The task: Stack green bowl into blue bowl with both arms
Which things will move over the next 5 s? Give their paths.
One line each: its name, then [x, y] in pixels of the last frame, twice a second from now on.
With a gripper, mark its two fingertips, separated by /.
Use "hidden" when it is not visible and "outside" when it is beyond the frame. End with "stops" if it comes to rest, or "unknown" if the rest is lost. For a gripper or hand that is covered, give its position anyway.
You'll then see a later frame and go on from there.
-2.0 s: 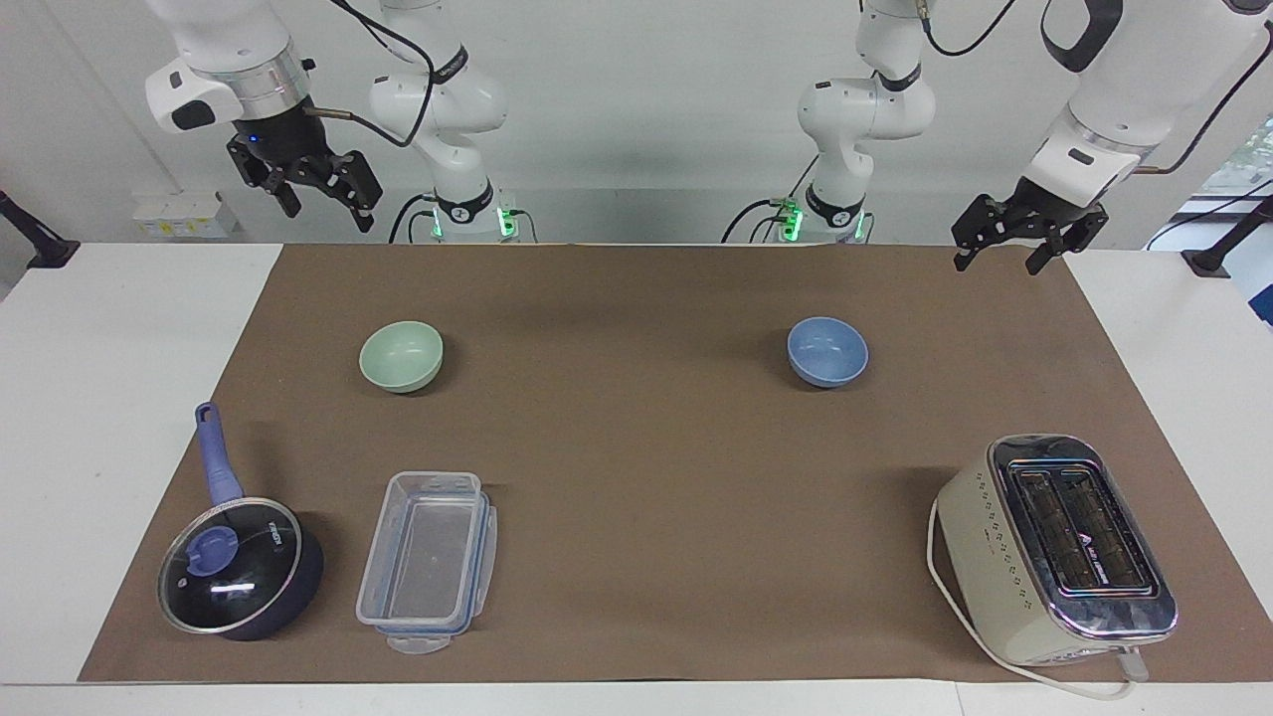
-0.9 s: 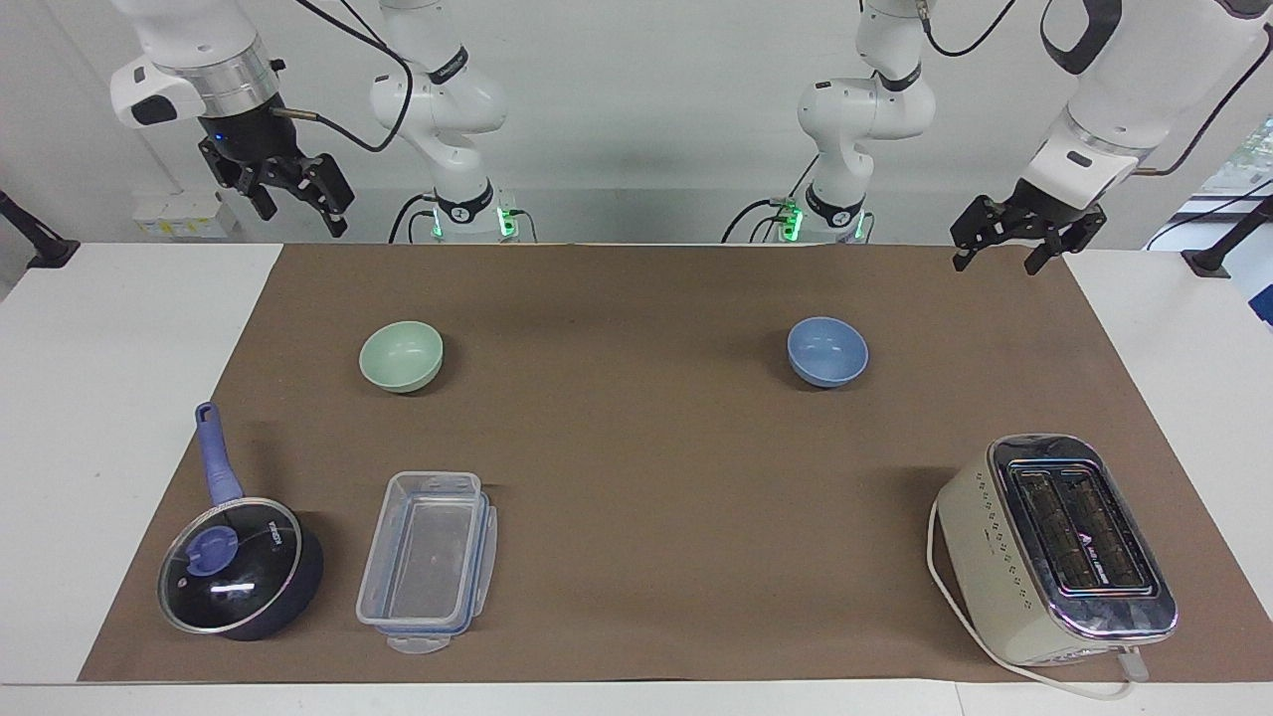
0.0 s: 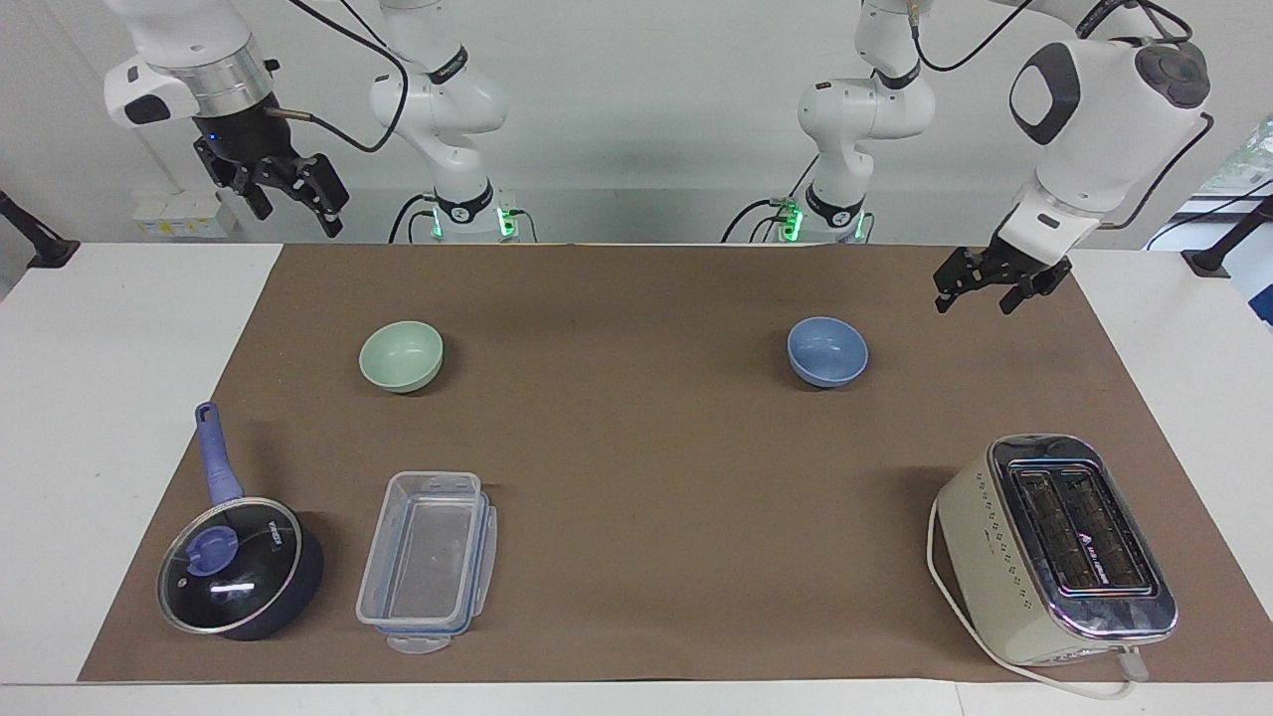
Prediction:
blue bowl: [827, 352] [827, 352] [827, 352] [827, 352] [825, 350] [818, 346] [754, 338] [679, 334] [655, 334] stops
robot's left gripper: [944, 310]/[1003, 310] [903, 339]/[956, 345] [858, 343]/[903, 359] [835, 350]/[868, 364] [847, 362]/[849, 363] [847, 361]/[849, 361] [762, 353]/[765, 353] [692, 344]/[694, 345] [679, 351]/[705, 356] [763, 369]/[814, 375] [897, 331]/[956, 336]
robot's right gripper: [267, 214]/[333, 231] [267, 214]/[332, 231] [267, 214]/[333, 231] [267, 214]/[333, 231] [267, 214]/[333, 231] [267, 214]/[333, 231] [267, 214]/[333, 231] [267, 214]/[333, 231] [269, 214]/[334, 231] [271, 218]/[336, 234] [276, 260]/[336, 274]

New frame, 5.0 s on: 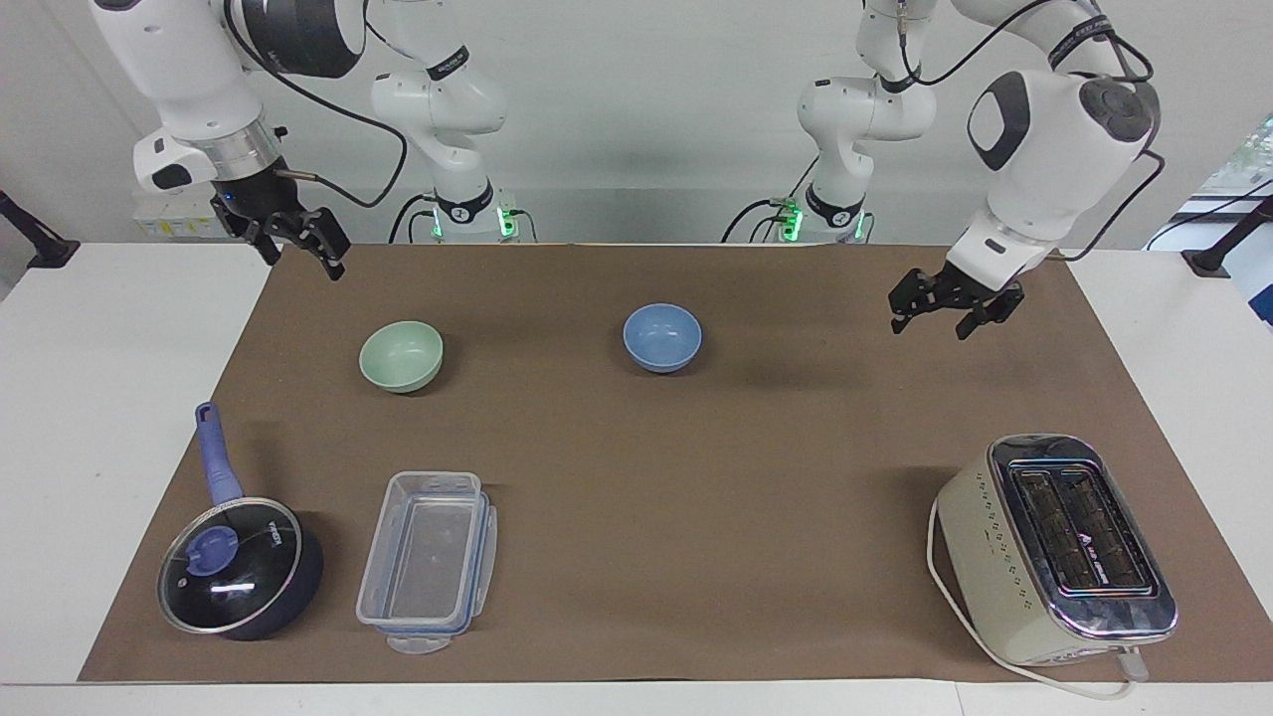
green bowl: [402, 356] [402, 356] [402, 356] [402, 356] [402, 356] [402, 356] [406, 357] [441, 336] [521, 316] [602, 301] [635, 295]
robot's left gripper: [894, 332]/[953, 337] [965, 277]/[1033, 278] stops
robot's right gripper: [275, 259]/[336, 273] [295, 297]/[350, 309] [325, 319]/[374, 331] [337, 339]/[383, 351] [343, 343]/[389, 355] [353, 348]/[388, 357] [371, 352]/[373, 352] [390, 333]/[392, 334] [482, 317]/[485, 317] [560, 302]/[562, 302] [592, 298]/[595, 297]

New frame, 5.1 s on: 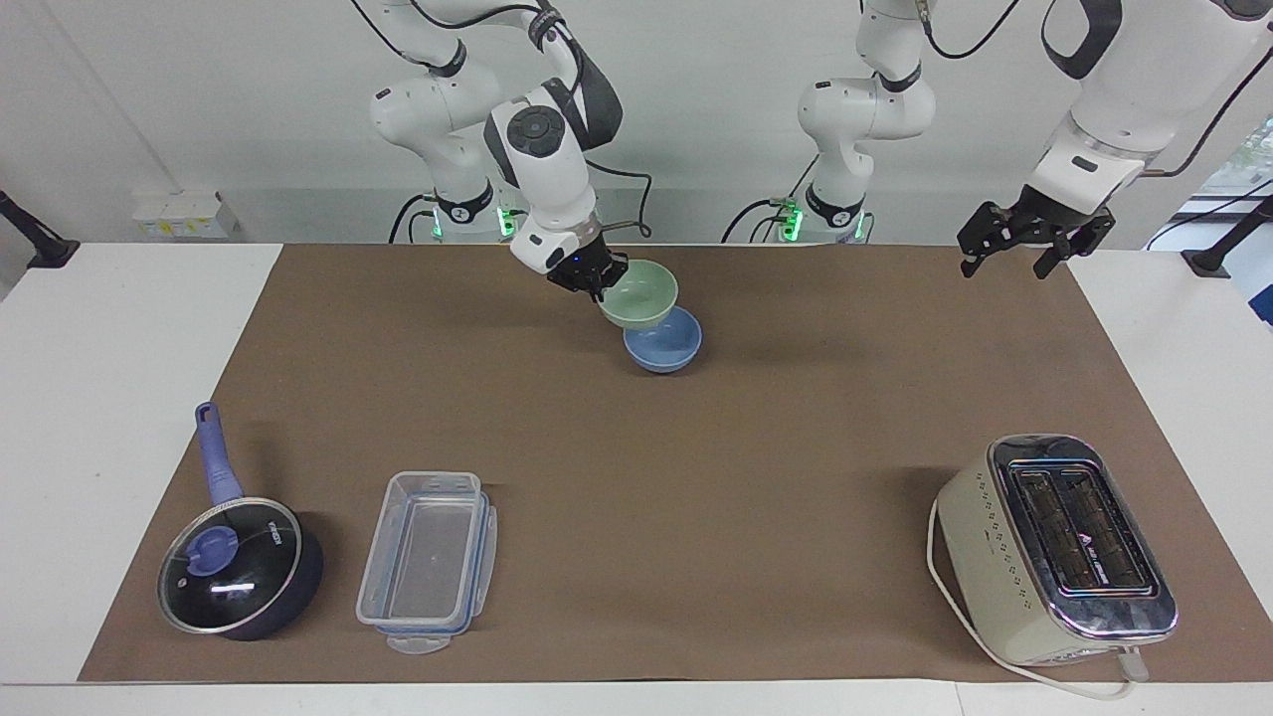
green bowl: [639, 294] [656, 302] [660, 310] [661, 314] [664, 323] stops
robot's right gripper: [596, 298]/[599, 298] [615, 306]/[618, 306] [623, 317]/[625, 317] [623, 319]/[625, 319] [626, 325]/[629, 324] [626, 325]/[631, 325] [615, 325]/[654, 321] [551, 298]/[605, 295] [397, 270]/[457, 273] [278, 245]/[346, 254] [254, 232]/[324, 244]

